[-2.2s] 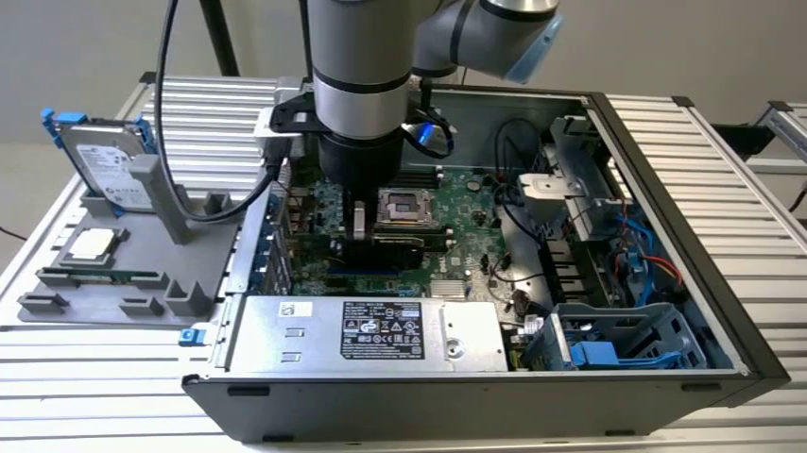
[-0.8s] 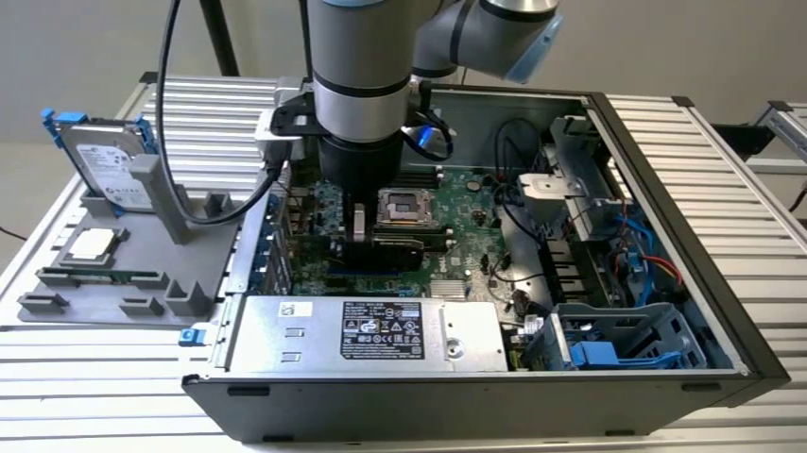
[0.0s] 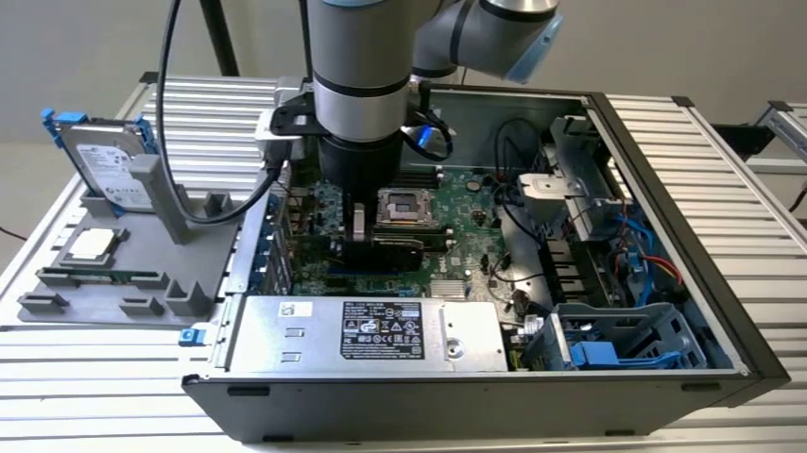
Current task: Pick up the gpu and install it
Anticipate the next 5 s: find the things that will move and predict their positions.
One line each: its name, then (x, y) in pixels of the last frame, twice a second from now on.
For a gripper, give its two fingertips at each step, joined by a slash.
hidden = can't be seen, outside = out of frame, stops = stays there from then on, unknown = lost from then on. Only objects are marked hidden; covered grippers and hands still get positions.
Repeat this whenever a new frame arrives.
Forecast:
gripper: (358, 250)/(358, 250) (357, 251)/(357, 251) (356, 253)/(356, 253) (357, 255)/(357, 255) (356, 256)/(356, 256) (354, 256)/(354, 256) (354, 256)/(354, 256) (353, 258)/(353, 258) (354, 224)/(353, 282) (354, 224)/(353, 282) (354, 217)/(353, 276)

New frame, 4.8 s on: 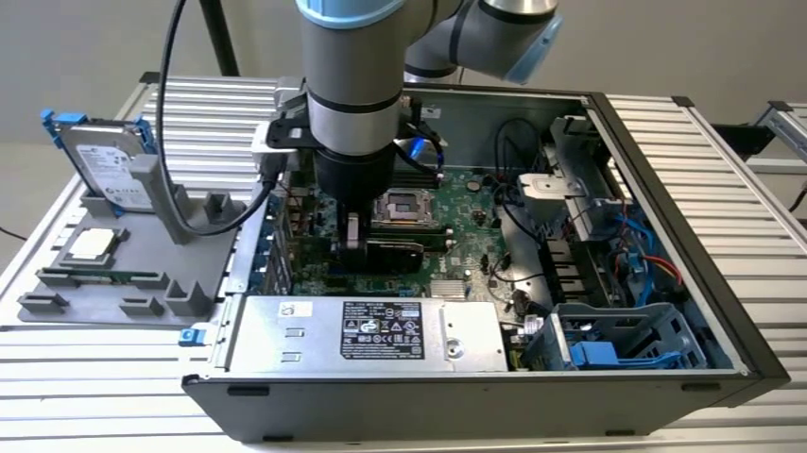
gripper: (354, 222)/(353, 280) (354, 210)/(353, 268) (354, 196)/(353, 255) (354, 183)/(353, 242) (354, 179)/(353, 239) (353, 216)/(353, 216) (353, 215)/(353, 215) (353, 215)/(353, 215) (353, 215)/(353, 215) (353, 215)/(353, 215) (340, 214)/(340, 214)

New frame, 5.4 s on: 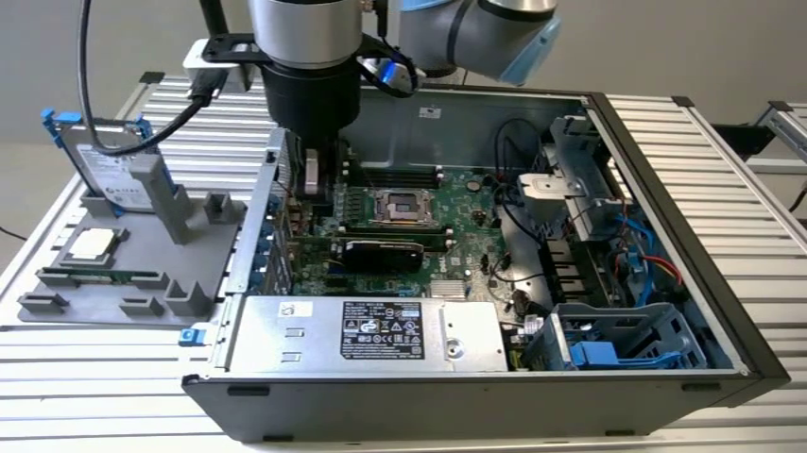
gripper: (324, 214)/(324, 214) (305, 214)/(305, 214) (295, 217)/(295, 217) (287, 222)/(287, 222) (285, 226)/(285, 226) (285, 226)/(285, 226) (285, 218)/(285, 218) (290, 212)/(290, 212) (303, 211)/(303, 211) (302, 215)/(302, 215) (291, 221)/(291, 221)

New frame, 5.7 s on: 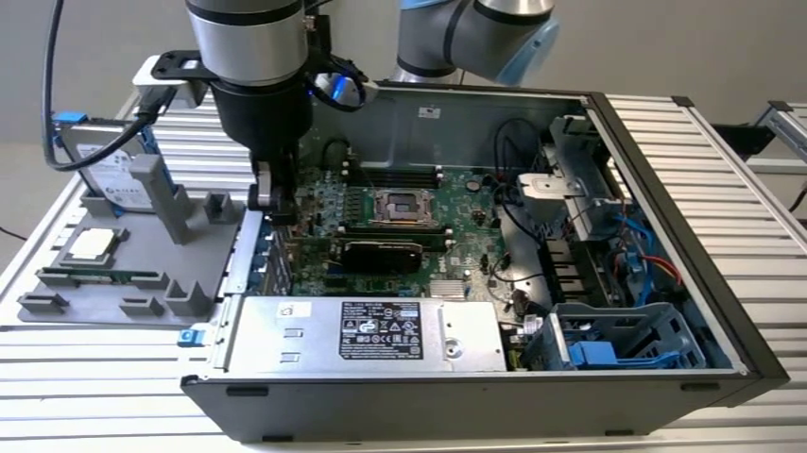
gripper: (286, 226)/(286, 226) (294, 225)/(294, 225) (303, 221)/(303, 221) (313, 218)/(313, 218) (326, 216)/(326, 216) (342, 215)/(342, 215) (361, 216)/(361, 216) (377, 216)/(377, 216) (387, 215)/(387, 215) stops

